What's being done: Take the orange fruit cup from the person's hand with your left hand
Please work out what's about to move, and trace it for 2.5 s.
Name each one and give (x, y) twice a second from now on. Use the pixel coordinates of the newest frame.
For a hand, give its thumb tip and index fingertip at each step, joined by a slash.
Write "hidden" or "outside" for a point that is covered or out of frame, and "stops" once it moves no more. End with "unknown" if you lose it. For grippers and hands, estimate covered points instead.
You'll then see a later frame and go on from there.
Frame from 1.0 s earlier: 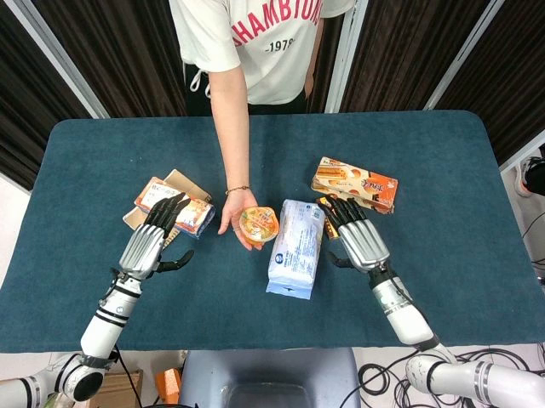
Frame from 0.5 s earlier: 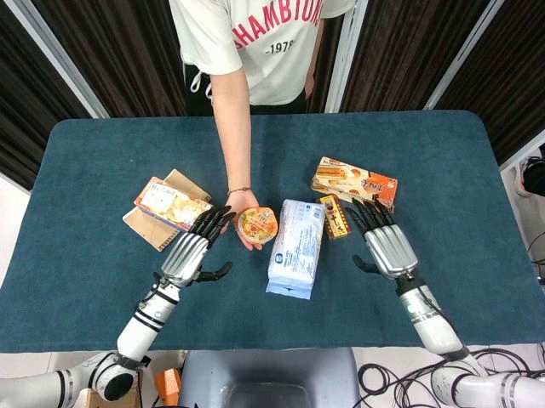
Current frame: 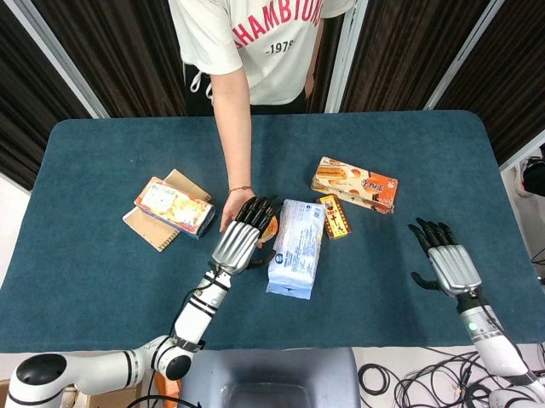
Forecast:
orange fruit cup: (258, 226) (256, 228) (253, 233) (215, 247) (145, 271) (155, 288)
left robot hand: (275, 252)/(281, 206) (265, 247)/(278, 209) (265, 249)/(275, 219) (230, 259)/(238, 231) (164, 276)/(165, 254) (169, 294)/(174, 271)
right robot hand: (413, 274)/(409, 225) (433, 275)/(430, 226) (431, 276)/(429, 227) (424, 277)/(421, 229) (412, 282)/(406, 234) (408, 284)/(402, 236)

